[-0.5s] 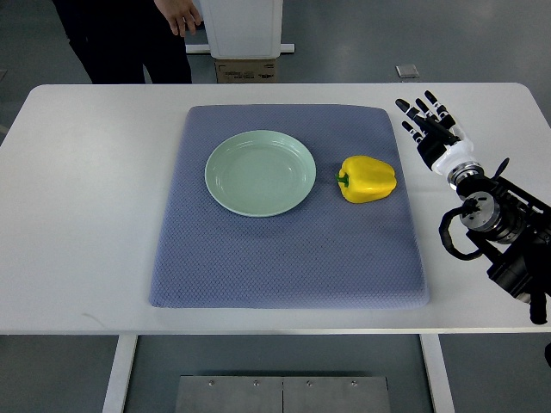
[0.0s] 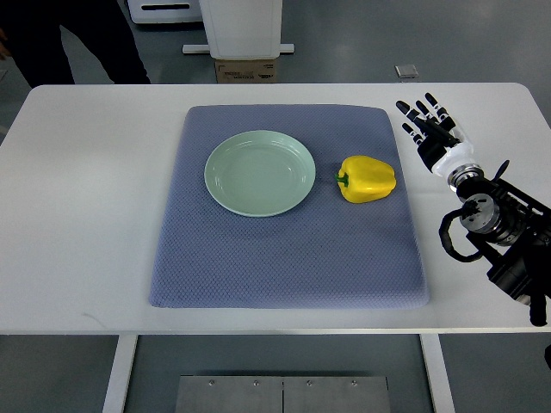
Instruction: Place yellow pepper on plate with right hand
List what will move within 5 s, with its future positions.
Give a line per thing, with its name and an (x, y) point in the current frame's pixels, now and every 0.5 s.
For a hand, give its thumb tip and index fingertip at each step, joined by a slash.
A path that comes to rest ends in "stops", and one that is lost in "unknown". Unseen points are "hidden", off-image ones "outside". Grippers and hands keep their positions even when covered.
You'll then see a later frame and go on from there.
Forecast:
five-fingered robot hand: (404, 125)/(398, 102) (394, 110)/(394, 92) (384, 96)/(390, 81) (374, 82)/(386, 71) (364, 121)/(361, 74) (356, 157)/(339, 82) (357, 178)/(331, 108) (359, 199)/(323, 133) (362, 206)/(324, 143) (364, 201)/(333, 158) (357, 190)/(337, 157)

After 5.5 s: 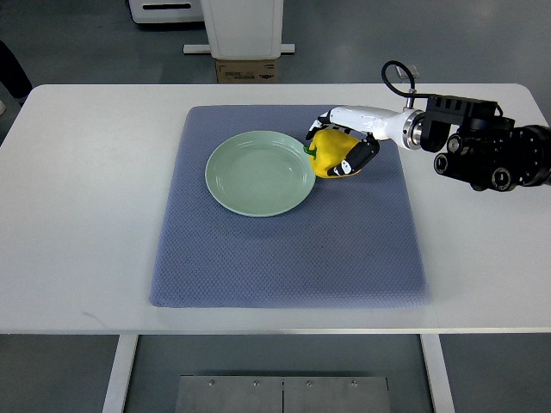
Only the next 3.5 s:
yellow bell pepper: (335, 153) (312, 162) (289, 172) (272, 179) (275, 179) stops
five-fingered robot hand: (328, 173)/(307, 139) (310, 180)/(283, 134) (292, 188)/(260, 129) (277, 187)/(246, 117) (272, 155)/(263, 81) (269, 125)/(281, 46) (332, 124)/(336, 70) (395, 123)/(392, 94)

